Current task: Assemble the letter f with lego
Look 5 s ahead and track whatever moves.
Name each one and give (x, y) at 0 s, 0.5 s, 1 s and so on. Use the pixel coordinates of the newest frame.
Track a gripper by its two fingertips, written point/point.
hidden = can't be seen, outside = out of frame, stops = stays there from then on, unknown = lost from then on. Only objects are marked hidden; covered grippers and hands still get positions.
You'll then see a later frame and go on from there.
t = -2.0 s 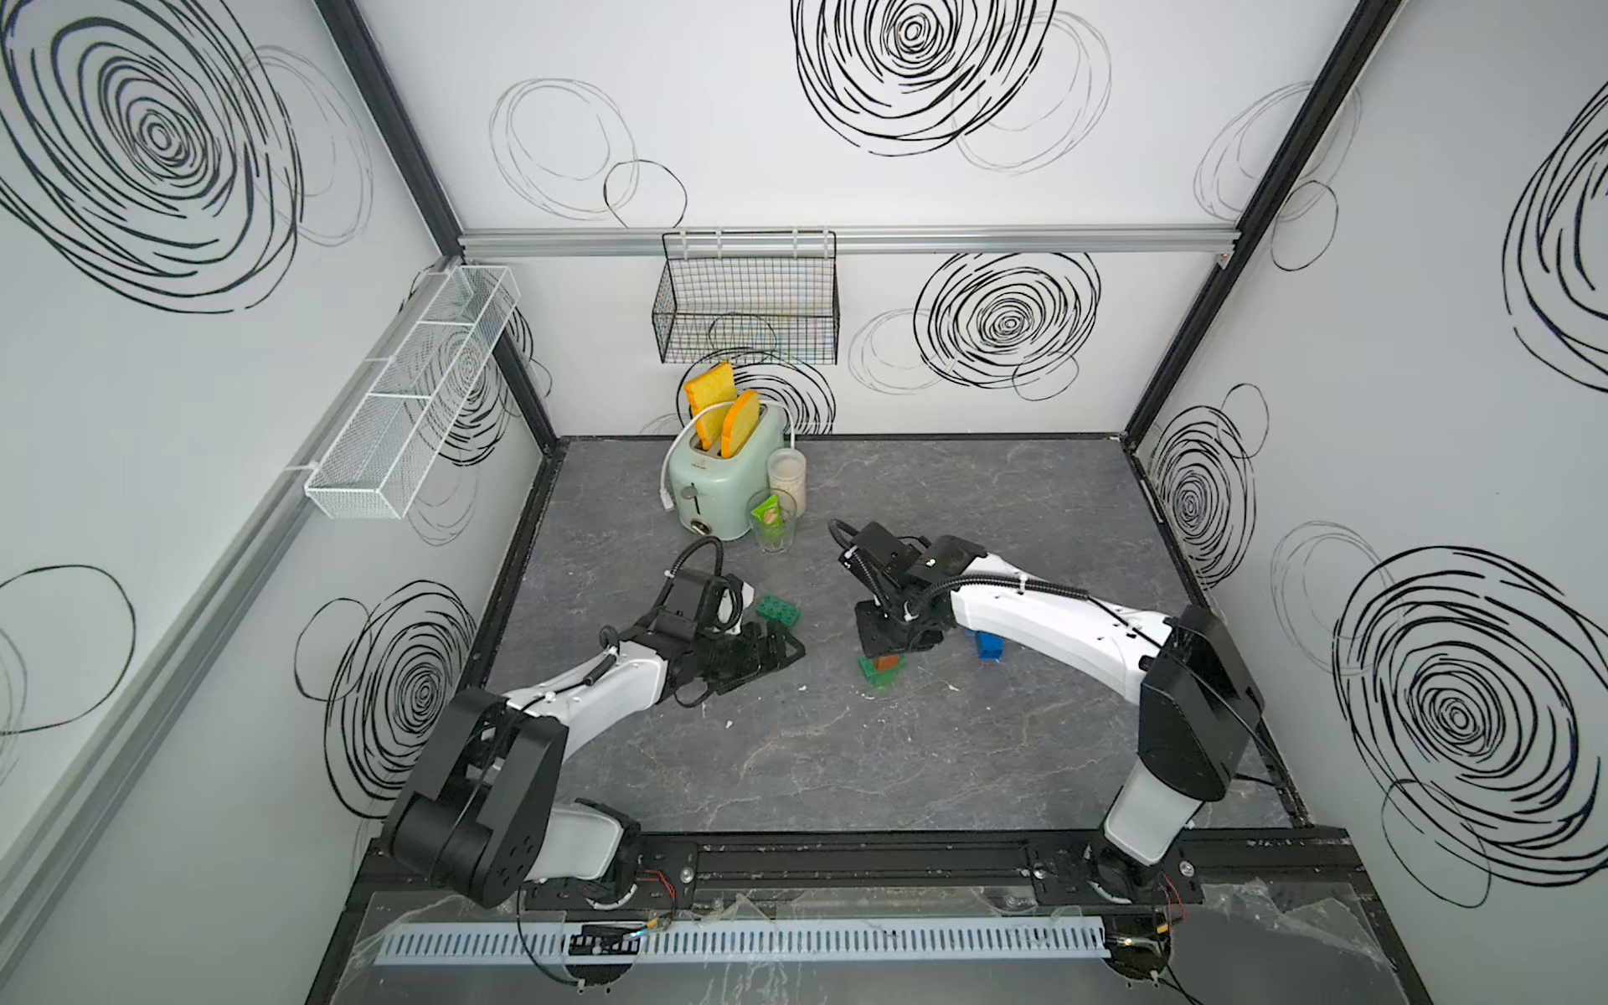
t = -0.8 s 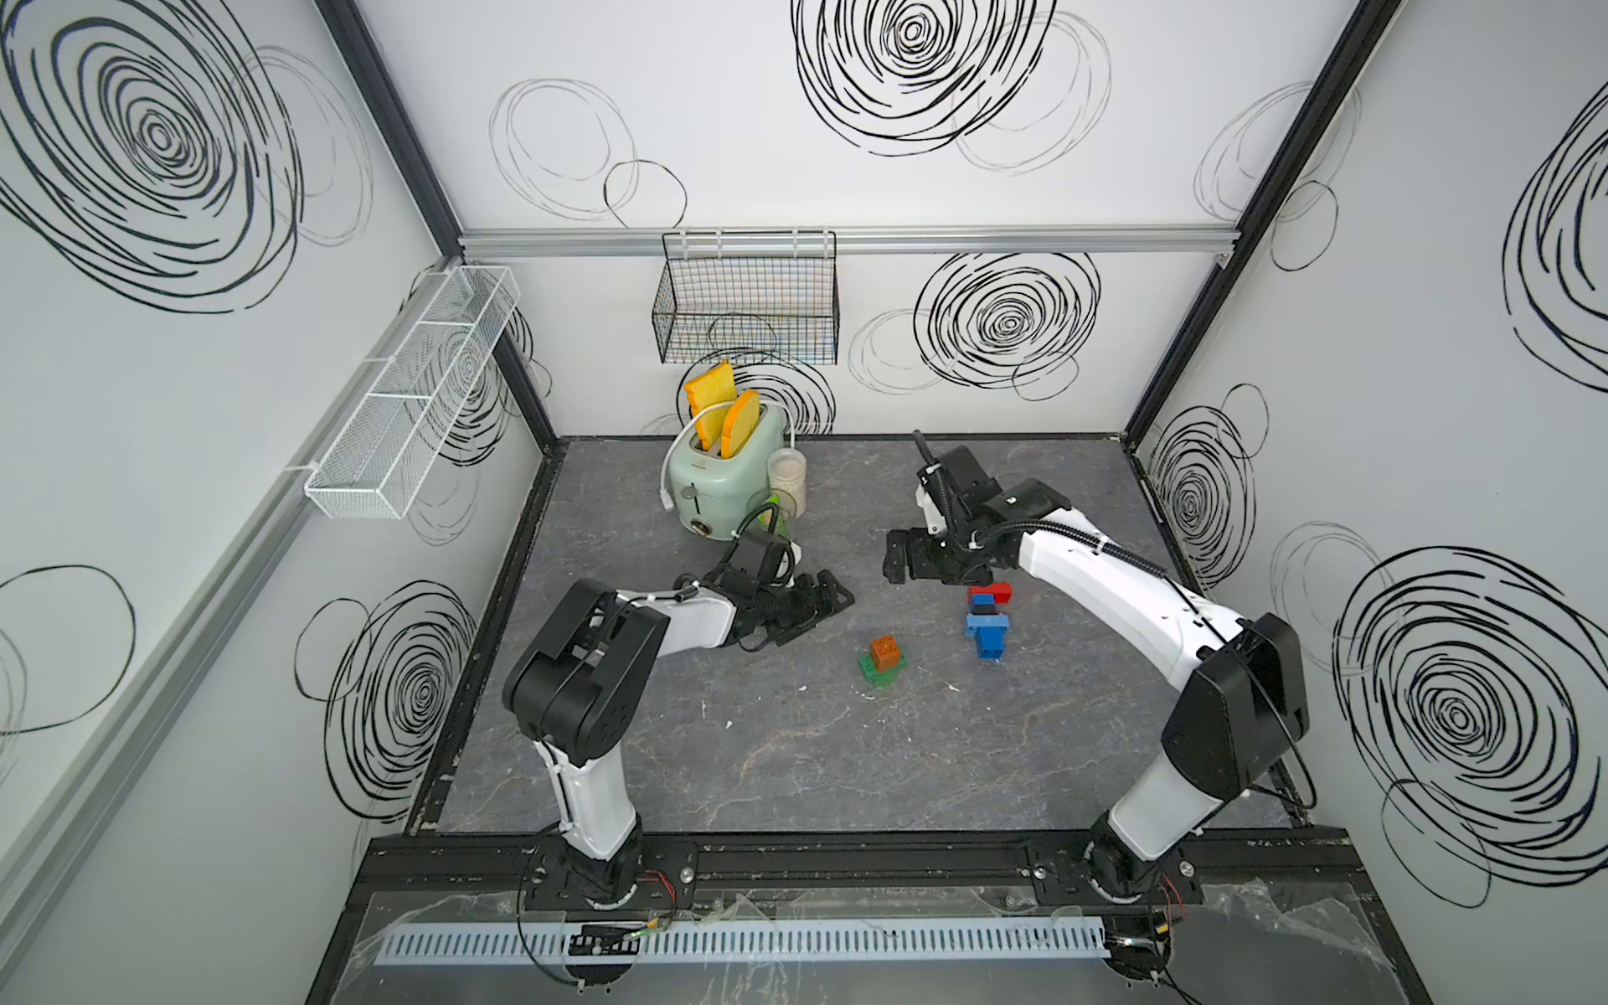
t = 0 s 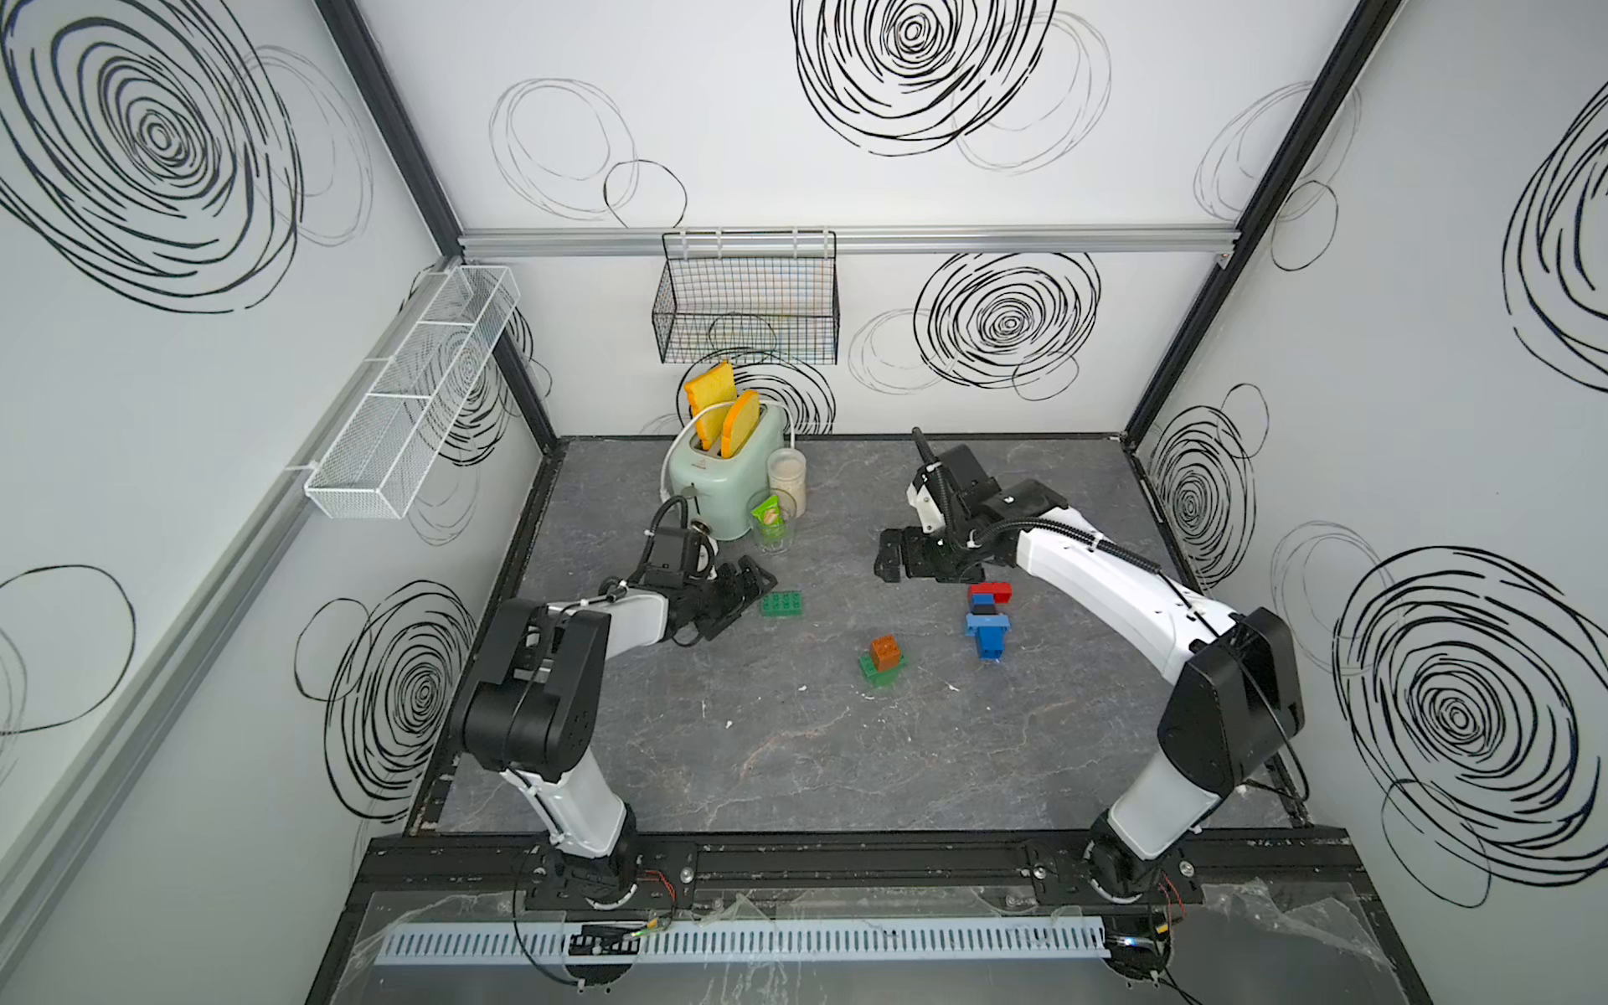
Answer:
dark green lego brick: (784, 603) (792, 604) (804, 606) (817, 608) hidden hidden hidden hidden hidden hidden hidden
left gripper: (754, 598)/(776, 578) (749, 596)/(771, 575) (734, 605)/(756, 581) (719, 613)/(741, 588) (711, 626)/(734, 600) (713, 628)/(736, 606) (767, 639)/(789, 617) (819, 650)/(841, 630) (849, 676)/(862, 661) stops
right gripper: (879, 578)/(882, 543) (860, 589)/(869, 561) (828, 597)/(845, 581) (796, 606)/(822, 600) (799, 616)/(819, 611) (804, 616)/(822, 611) (831, 575)/(850, 581) (858, 543)/(878, 557) (882, 621)/(902, 628) (879, 636)/(900, 643) (874, 643)/(897, 651)

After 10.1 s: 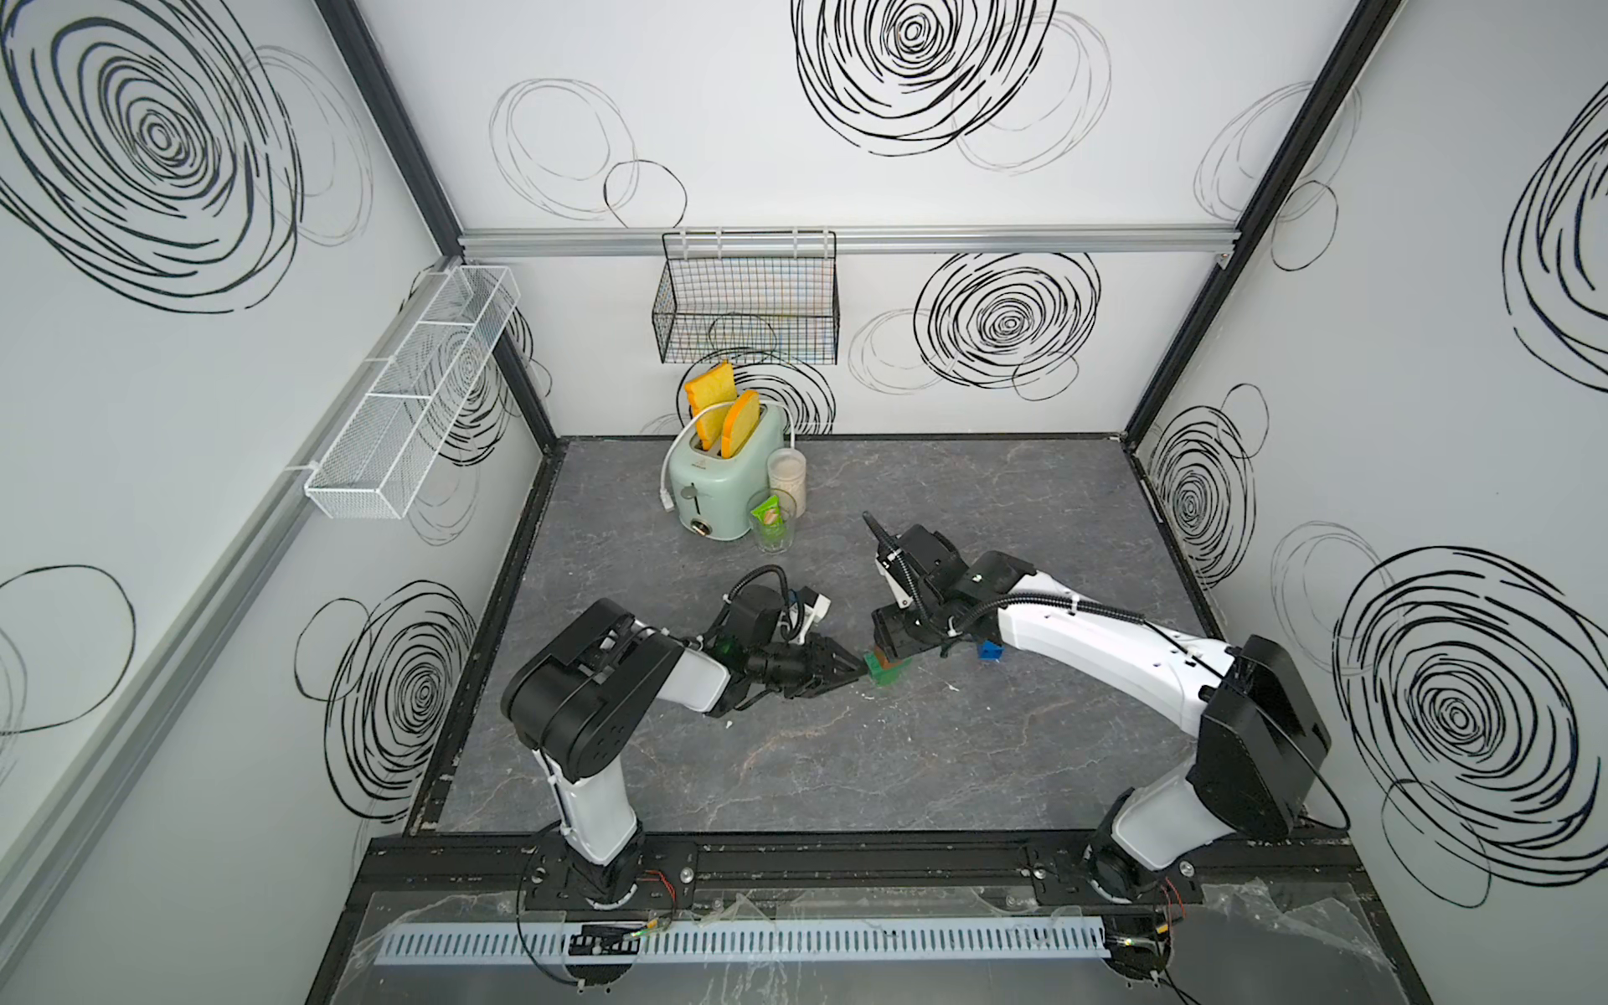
dark green lego brick: hidden hidden hidden hidden (896, 621) (892, 621) (892, 621) (896, 621) (890, 602) (879, 592) (872, 595)
left gripper: (859, 678)/(869, 666) (859, 678)/(869, 666) (849, 673)/(862, 659) (835, 660)/(851, 636) (842, 685)/(866, 657) (862, 680)/(879, 663) (862, 676)/(879, 658) (862, 676)/(879, 658) (860, 660)/(878, 641) (858, 644)/(874, 627) (850, 635)/(863, 620)
right gripper: (877, 651)/(897, 658) (879, 653)/(900, 661) (881, 650)/(901, 657) (888, 624)/(909, 632) (881, 613)/(904, 623) (877, 613)/(902, 623) (877, 611)/(902, 623) (877, 609)/(903, 621) (921, 562)/(944, 579) (947, 550)/(970, 566) (940, 564)/(966, 579)

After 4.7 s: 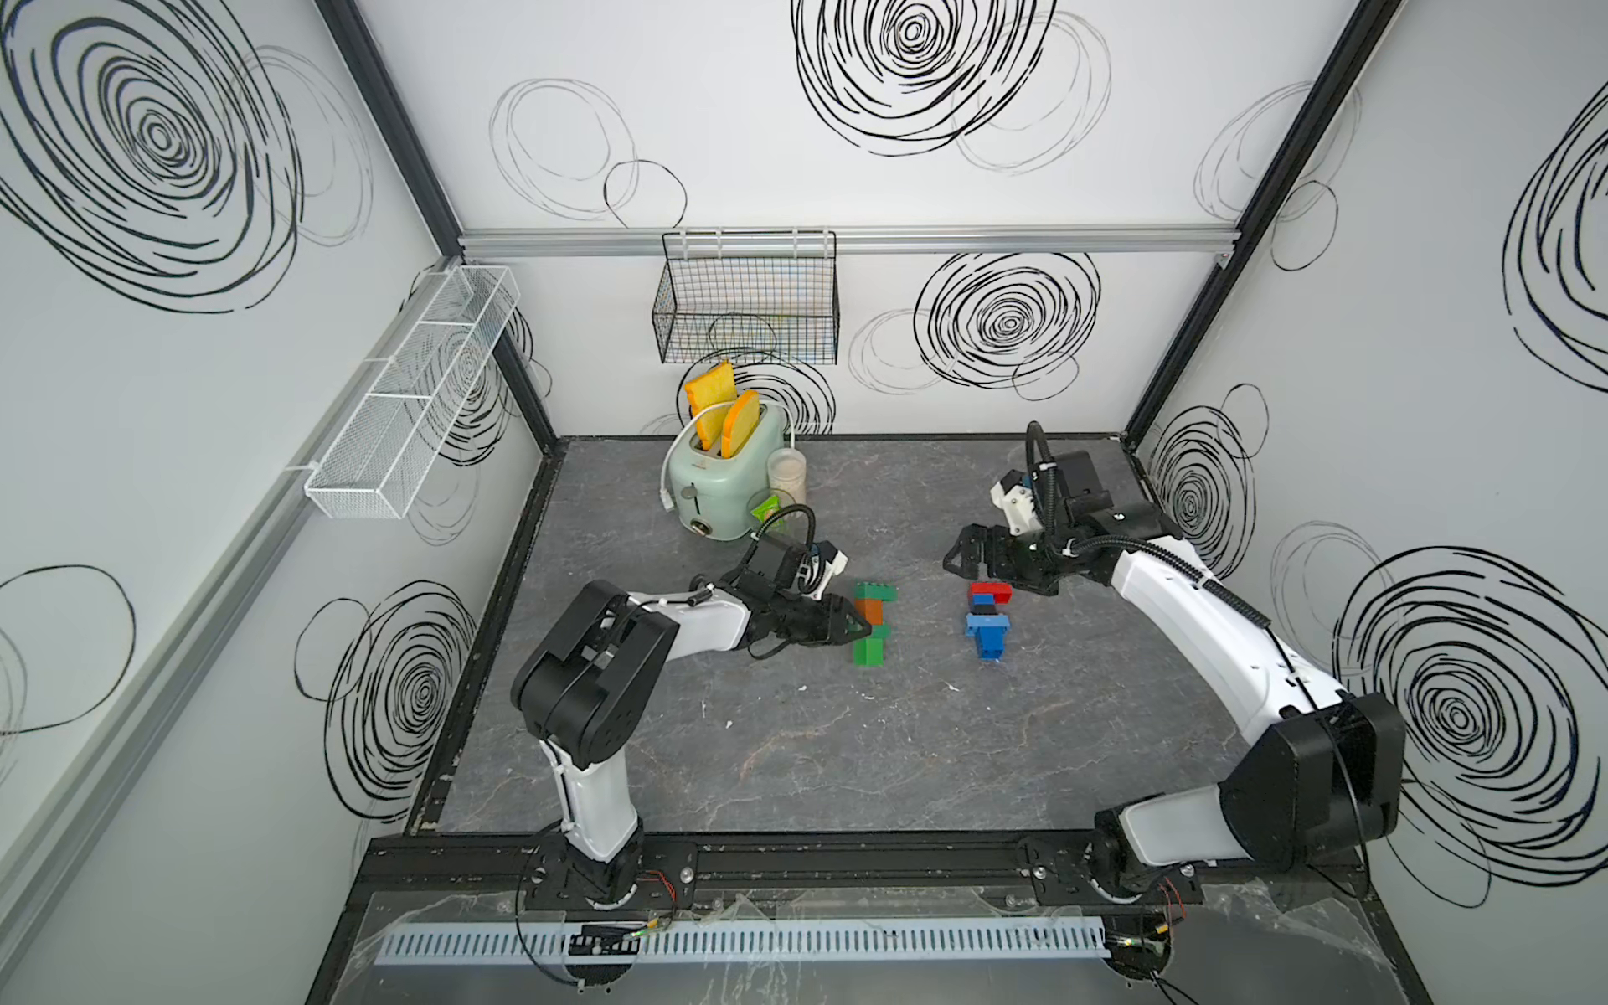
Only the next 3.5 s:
left gripper: (857, 638)/(872, 623) (844, 632)/(856, 617) (797, 606)/(801, 583) (710, 570)/(699, 532) (677, 607)/(660, 571) (681, 602)/(641, 575) (686, 596)/(622, 578) (688, 593)/(611, 580)
right gripper: (945, 563)/(970, 578) (935, 564)/(962, 579) (944, 553)/(966, 571) (988, 534)/(996, 559) (1051, 560)/(1057, 585) (1042, 569)/(1075, 581) (1033, 578)/(1094, 578) (1028, 583)/(1105, 575)

